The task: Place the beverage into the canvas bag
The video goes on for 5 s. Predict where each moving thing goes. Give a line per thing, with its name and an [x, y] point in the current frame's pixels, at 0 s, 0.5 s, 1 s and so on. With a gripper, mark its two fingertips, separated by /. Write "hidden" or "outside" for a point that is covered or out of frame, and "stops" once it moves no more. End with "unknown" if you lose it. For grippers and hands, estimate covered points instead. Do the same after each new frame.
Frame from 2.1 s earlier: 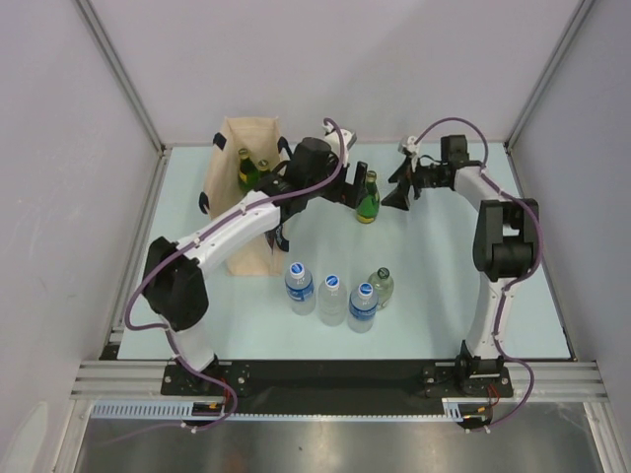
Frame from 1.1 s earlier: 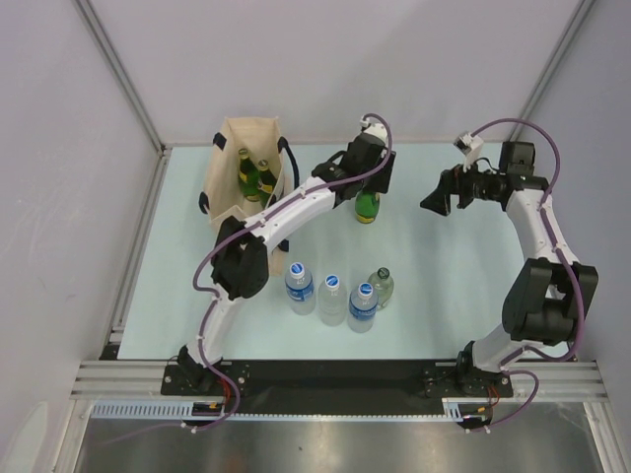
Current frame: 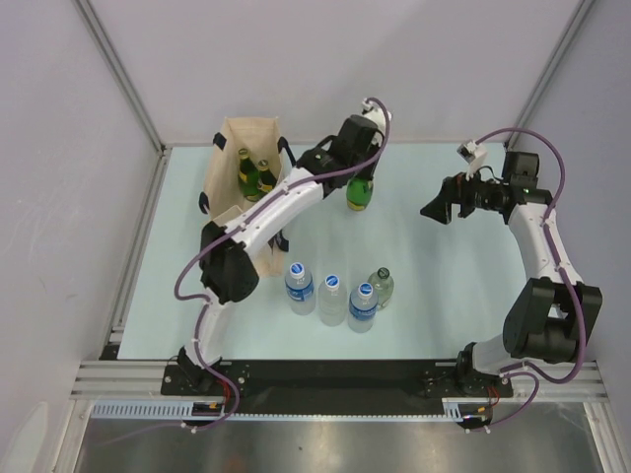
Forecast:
green glass bottle: [360, 187] [310, 135] [268, 137] [243, 161] [241, 171] [244, 185] [246, 196] stops
robot's left gripper: [363, 161]/[372, 164] [304, 91]/[315, 93] [244, 92]/[255, 92] [221, 133]/[232, 133] [228, 135]/[238, 135] [237, 152]/[246, 152] [239, 165]/[248, 165] [234, 169]/[251, 169] [220, 153]/[251, 154] [228, 159]/[261, 165] [270, 226]/[298, 236]
robot's right gripper: [422, 211]/[441, 198] [420, 215]/[439, 204] [420, 217]/[439, 205] [418, 221]/[436, 210] [417, 222]/[435, 212] [417, 223]/[436, 212] [416, 225]/[435, 215] [416, 227]/[435, 217] [410, 232]/[426, 218] [403, 241]/[414, 216] [395, 256]/[399, 226]

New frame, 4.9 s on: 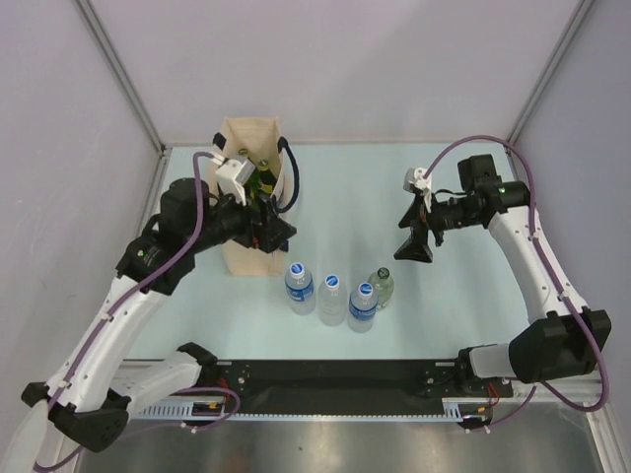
blue-label water bottle: [300, 290] [300, 290] [300, 290] [300, 290] [300, 289] [301, 271] [296, 206] [274, 154] [244, 143] [252, 168] [261, 189]
robot's left gripper: [267, 219]/[295, 230] [282, 265]/[313, 268] [290, 271]/[315, 273] [286, 274]/[308, 277] [291, 272]/[304, 275] [291, 265]/[303, 268] [277, 172]/[290, 172] [249, 123]/[263, 121] [217, 104]/[230, 102] [238, 134]/[250, 134] [254, 154]/[265, 155]

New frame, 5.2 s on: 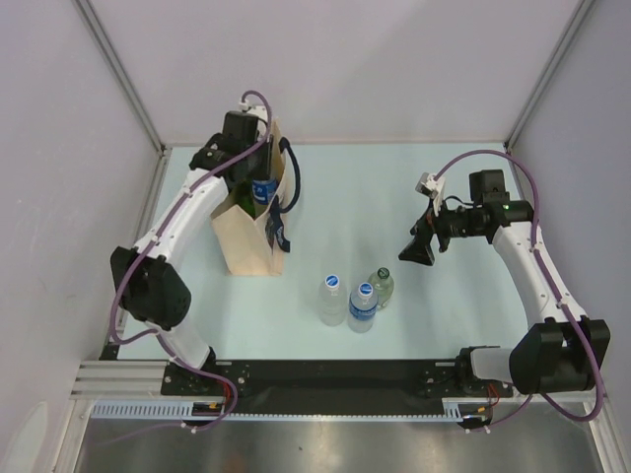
robot's left gripper: [259, 168]/[269, 170] [259, 186]/[269, 188] [256, 180]/[266, 182] [256, 169]/[266, 170] [257, 182]/[267, 183] [250, 182]/[267, 183] [237, 147]/[267, 150] [286, 207]/[313, 226] [308, 262]/[324, 292] [327, 266]/[339, 298] [337, 279]/[340, 290]
robot's right gripper: [399, 255]/[410, 232] [400, 256]/[410, 232] [400, 257]/[410, 233] [399, 257]/[409, 232] [399, 254]/[409, 229] [398, 252]/[407, 226] [395, 250]/[403, 222] [389, 269]/[386, 235] [387, 292]/[376, 256] [388, 300]/[378, 264] [388, 300]/[378, 265]

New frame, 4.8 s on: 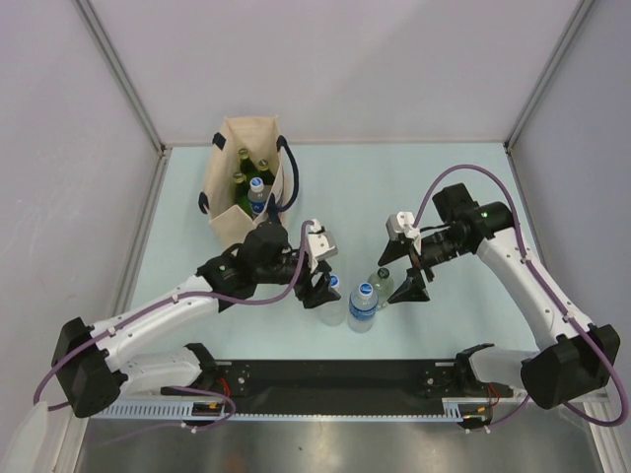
unlabelled clear plastic bottle: [332, 301] [318, 294] [293, 233] [258, 167] [232, 170] [227, 200] hidden hidden hidden [240, 218] [240, 218]
robot's left gripper: [332, 272]/[340, 297] [335, 278]/[338, 286] [292, 218]/[301, 225] [237, 121]/[250, 124] [206, 135]/[218, 135] [218, 172]/[229, 172] [231, 187]/[241, 187] [220, 178]/[243, 178] [206, 176]/[239, 176] [198, 190]/[234, 190] [203, 219]/[232, 205]
robot's right gripper: [388, 300]/[378, 265] [388, 301]/[379, 266] [387, 294]/[381, 260] [386, 291]/[381, 257] [386, 291]/[381, 257] [386, 290]/[381, 257] [383, 293]/[376, 260] [378, 297]/[369, 263] [374, 297]/[365, 264] [368, 308]/[357, 279] [361, 299]/[357, 286]

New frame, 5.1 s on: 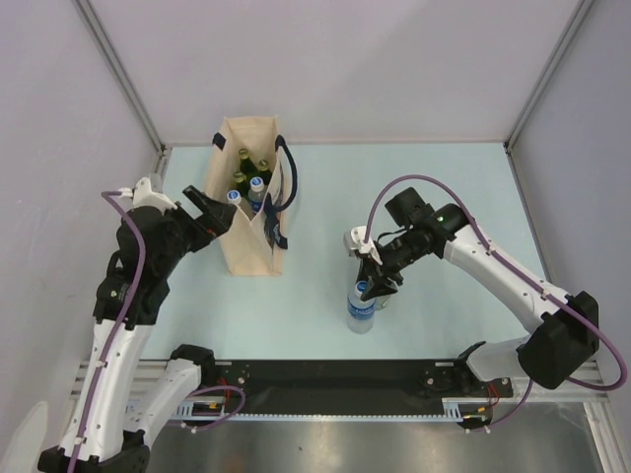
blue-label water bottle: [361, 306] [347, 276] [305, 196] [270, 166] [252, 171] [251, 192] [253, 217] [254, 230] [254, 232] hidden [254, 232]
robot's left gripper: [206, 223]/[233, 206] [227, 238]/[243, 207] [236, 219]/[238, 214] [244, 217]/[244, 217] [245, 222]/[245, 222] [243, 224]/[243, 224] [242, 225]/[242, 225] [241, 228]/[242, 228] [230, 219]/[248, 206] [295, 215]/[316, 219] [365, 257]/[391, 276]
robot's right gripper: [361, 299]/[357, 286] [346, 263]/[345, 250] [303, 174]/[306, 163] [265, 129]/[270, 120] [239, 131]/[245, 122] [241, 164]/[246, 156] [246, 209]/[249, 199] [245, 225]/[249, 208] [264, 210]/[266, 184] [360, 211]/[368, 186] [409, 228]/[425, 211]

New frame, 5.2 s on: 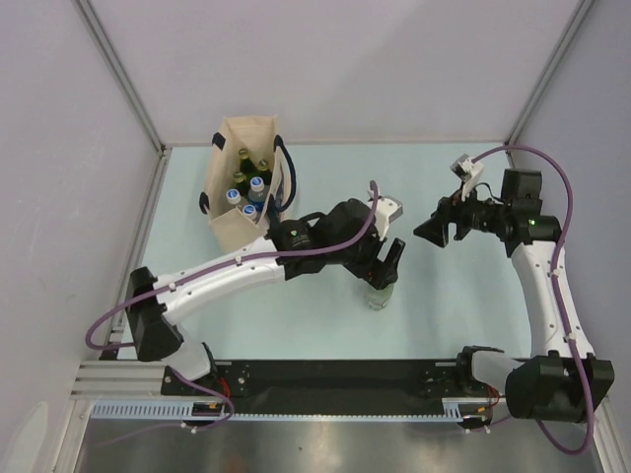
clear glass bottle: [380, 289] [380, 289] [380, 289] [377, 286] [364, 270] [327, 215] [289, 163] [259, 132] [253, 128] [258, 134] [262, 142]
robot's left gripper: [368, 258]/[395, 278] [369, 264]/[393, 281] [377, 271]/[389, 280] [379, 274]/[387, 280] [365, 256]/[373, 262] [318, 176]/[329, 180] [281, 129]/[292, 133] [248, 104]/[260, 106] [238, 94]/[249, 95] [247, 103]/[257, 103] [254, 111]/[263, 111]
robot's right gripper: [414, 230]/[430, 215] [418, 236]/[434, 223] [418, 237]/[435, 224] [418, 238]/[434, 225] [412, 242]/[427, 228] [401, 244]/[414, 229] [398, 244]/[410, 228] stops

